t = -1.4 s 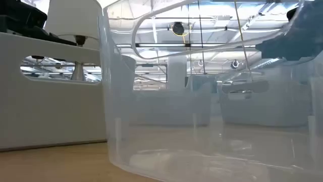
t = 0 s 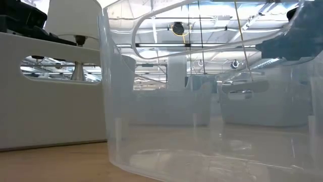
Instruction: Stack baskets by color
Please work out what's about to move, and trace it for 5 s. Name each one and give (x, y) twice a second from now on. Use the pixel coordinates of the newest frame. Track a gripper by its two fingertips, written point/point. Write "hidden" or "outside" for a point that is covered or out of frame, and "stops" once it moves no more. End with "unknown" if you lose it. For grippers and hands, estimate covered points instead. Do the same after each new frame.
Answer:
robot's left gripper: (74, 45)/(73, 44) (74, 45)/(73, 44) (75, 39)/(73, 38) (75, 40)/(75, 40) (72, 14)/(72, 14) outside outside outside outside outside outside
robot's right gripper: (261, 49)/(261, 49) (260, 50)/(260, 50) (260, 50)/(260, 50) (260, 50)/(260, 50) (260, 50)/(260, 50) (259, 49)/(259, 49) (258, 43)/(258, 43) (257, 22)/(257, 22) outside outside outside

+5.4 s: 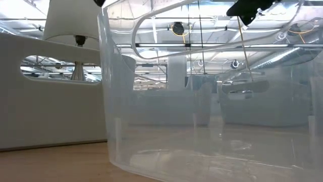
white plastic basket: (61, 94) (61, 94) (61, 94) (61, 94) (61, 94) (61, 94) (61, 94) (61, 94) (59, 94) (58, 94) (55, 28)
robot's left gripper: outside (136, 1)/outside outside outside (82, 25)/(75, 18) (67, 50)/(63, 44) (51, 66)/(50, 62) (53, 74)/(50, 72) (53, 84)/(52, 82) (56, 91)/(55, 91) (70, 37)/(70, 37)
robot's right gripper: (228, 10)/(228, 10) (228, 11)/(228, 11) (228, 10)/(228, 10) (227, 10)/(227, 10) (227, 10)/(227, 10) (227, 10)/(227, 10) (227, 10)/(227, 10) (227, 10)/(227, 10) (227, 10)/(227, 10) (227, 10)/(227, 10) (215, 1)/(215, 1)

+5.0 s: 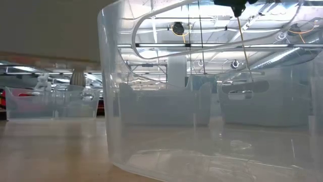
white plastic basket: (55, 28) (81, 8) (90, 19) (88, 28) (87, 29) (101, 28) (118, 27) (139, 24) (168, 12) (173, 14) (172, 29)
robot's left gripper: (70, 37)/(70, 37) outside (117, 1)/(117, 1) (120, 12)/(119, 12) (121, 14)/(120, 14) (121, 14)/(121, 14) outside outside outside (90, 2)/(94, 3) (97, 4)/(98, 0)
robot's right gripper: (215, 1)/(215, 1) outside outside outside outside (145, 22)/(138, 17) (142, 21)/(142, 21) (143, 17)/(143, 17) outside outside (170, 18)/(170, 18)

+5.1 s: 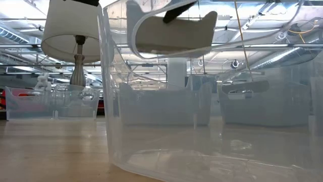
white plastic basket: (172, 33) (169, 58) (170, 68) (170, 69) (170, 70) (168, 99) (168, 99) (168, 99) (166, 99) stops
robot's left gripper: (98, 3)/outside (99, 2)/outside (99, 2)/outside (99, 1)/outside (99, 1)/outside (99, 1)/outside (99, 2)/outside (99, 2)/outside (99, 2)/outside (99, 2)/outside outside
robot's right gripper: (168, 22)/(168, 22) (167, 48)/(167, 48) (166, 56)/(166, 56) (165, 57)/(165, 57) (165, 57)/(165, 57) (163, 58)/(163, 59) (181, 37)/(181, 40) (218, 65)/(218, 65) (214, 76)/(214, 76) (215, 75)/(215, 75) (233, 42)/(233, 42)

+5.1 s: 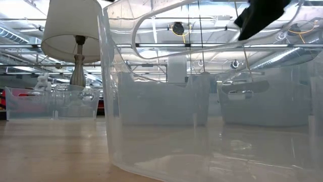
clear plastic basket: (52, 104) (52, 104) (52, 104) (52, 104) (52, 104) (55, 89) (58, 74) (82, 44) (96, 41) (109, 36) (118, 32)
robot's left gripper: outside (92, 39)/(90, 38) (80, 69)/(87, 67) (73, 89)/(82, 89) (68, 100)/(69, 100) (52, 94)/(52, 94) (55, 68)/(55, 68) (58, 33)/(58, 33) (68, 30)/(67, 30) (78, 30)/(78, 30) (93, 27)/(92, 27)
robot's right gripper: (240, 35)/(240, 35) (246, 17)/(246, 17) (240, 9)/(240, 9) (238, 8)/(238, 8) (238, 8)/(238, 8) (229, 7)/(229, 7) (224, 8)/(224, 8) (221, 4)/(221, 4) outside outside/(145, 2) (138, 9)/(139, 9)

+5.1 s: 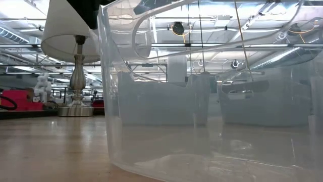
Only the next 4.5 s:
clear plastic basket: (120, 32) (123, 30) (131, 30) (151, 28) (183, 22) (206, 40) (218, 53) (233, 81) (235, 85) (236, 86)
robot's left gripper: (93, 28)/(93, 28) (98, 24)/(97, 24) (111, 16)/(110, 16) outside outside (121, 10)/(122, 2) (125, 8)/(127, 0) stops
robot's right gripper: (141, 14)/(141, 14) (148, 24)/(147, 23) (153, 29)/(153, 29) (171, 23)/(171, 23) (203, 16)/(203, 16) (218, 32)/(218, 32) (227, 44)/(227, 44) (237, 69)/(237, 69) (236, 74)/(236, 74) (237, 74)/(237, 74)

